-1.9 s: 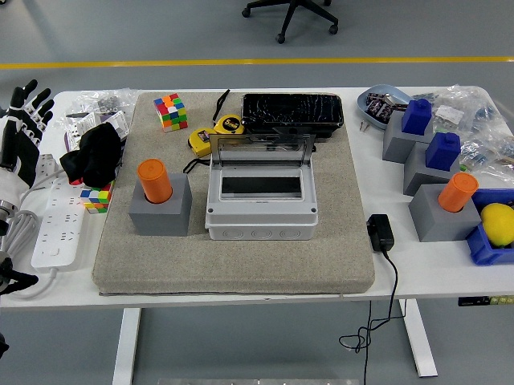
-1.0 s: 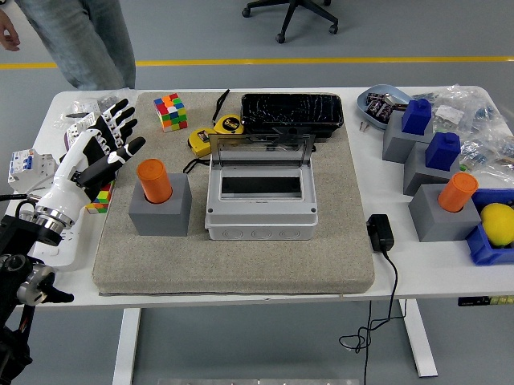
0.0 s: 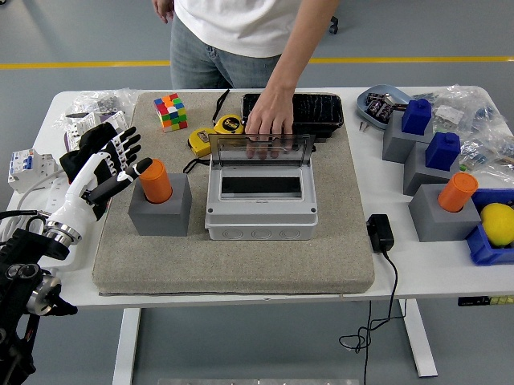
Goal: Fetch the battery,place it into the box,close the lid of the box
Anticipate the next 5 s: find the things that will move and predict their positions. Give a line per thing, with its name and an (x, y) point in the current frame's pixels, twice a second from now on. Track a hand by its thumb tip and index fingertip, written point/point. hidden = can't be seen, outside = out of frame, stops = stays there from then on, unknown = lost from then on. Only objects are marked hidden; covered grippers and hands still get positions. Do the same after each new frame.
orange cylindrical battery: (156, 183) (156, 183) (156, 183) (156, 183) (158, 183) (160, 183) (161, 184) (161, 184) (160, 184) (159, 180) (158, 172)
black and white robot hand: (150, 161)/(134, 128) (150, 152)/(133, 122) (168, 156)/(149, 123) (186, 169)/(159, 125) (194, 183)/(165, 128) (197, 183)/(181, 145) (199, 183)/(181, 174) (200, 182)/(179, 176) (201, 180)/(177, 175) (201, 175)/(177, 171) (202, 167)/(176, 162)
human hand on the left: (171, 17)/(165, 22) (193, 37)/(191, 41) (195, 41)/(195, 46) (194, 42)/(195, 47) stops

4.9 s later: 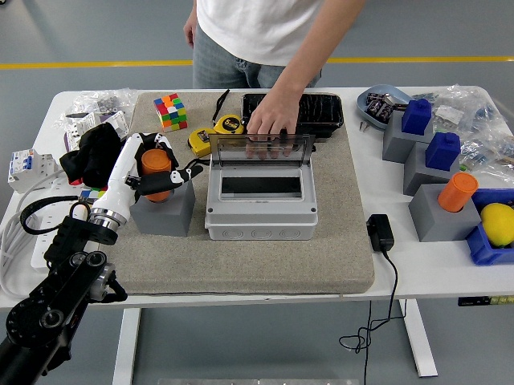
orange cylindrical battery: (158, 175) (157, 160) (194, 157) (234, 164) (261, 175) (275, 177) (282, 181) (274, 179) (267, 180) (269, 185) (271, 184)
black and white robot hand: (202, 168)/(176, 164) (205, 159)/(177, 152) (241, 171)/(218, 156) (277, 189)/(257, 167) (300, 204)/(283, 178) (313, 208)/(297, 182) (317, 212)/(301, 189) (310, 208)/(294, 184) (302, 209)/(288, 184) (311, 211)/(291, 188) (322, 206)/(313, 171)

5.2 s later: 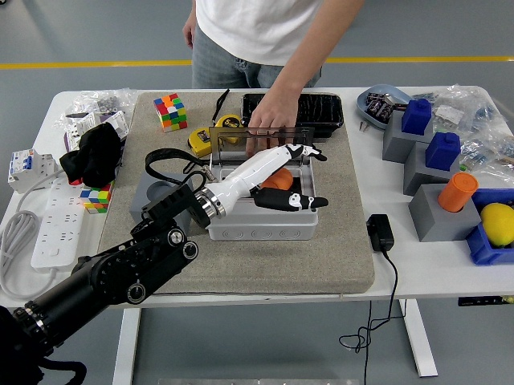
orange cylindrical battery: (272, 183) (260, 188) (260, 190) stops
transparent box lid: (262, 146) (262, 145) (262, 145) (262, 146) (262, 146) (262, 147) (262, 154) (262, 177) (262, 183) stops
black and white robot hand: (327, 202)/(326, 159) (348, 194)/(350, 152) (320, 107)/(335, 87) (273, 75)/(271, 54) (263, 108)/(247, 84) (274, 141)/(254, 122) (282, 162)/(263, 141) (293, 194)/(275, 175) (277, 158)/(268, 144) (184, 72)/(199, 52) (53, 122)/(63, 54)
human hand on the left: (190, 43)/(193, 47) (190, 43)/(192, 47) (190, 41)/(193, 45) (186, 38)/(188, 43) (180, 40)/(182, 46) (175, 43)/(178, 49) (174, 43)/(177, 49) (173, 43)/(176, 49) (170, 43)/(174, 49) outside outside
human hand on the right: (249, 135)/(250, 156) (249, 135)/(250, 156) (249, 134)/(250, 156) (246, 126)/(250, 156) (244, 122)/(250, 156) (243, 123)/(251, 156) (243, 121)/(251, 154) (244, 121)/(251, 148) (242, 123)/(250, 152) (239, 123)/(249, 156) outside

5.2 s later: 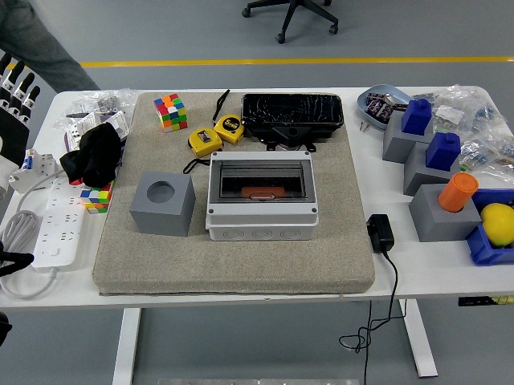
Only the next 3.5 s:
black and white robot hand: (0, 142)/(8, 55) (8, 90)/(3, 80) (24, 96)/(31, 94) (28, 97)/(38, 95) (30, 96)/(40, 94) stops

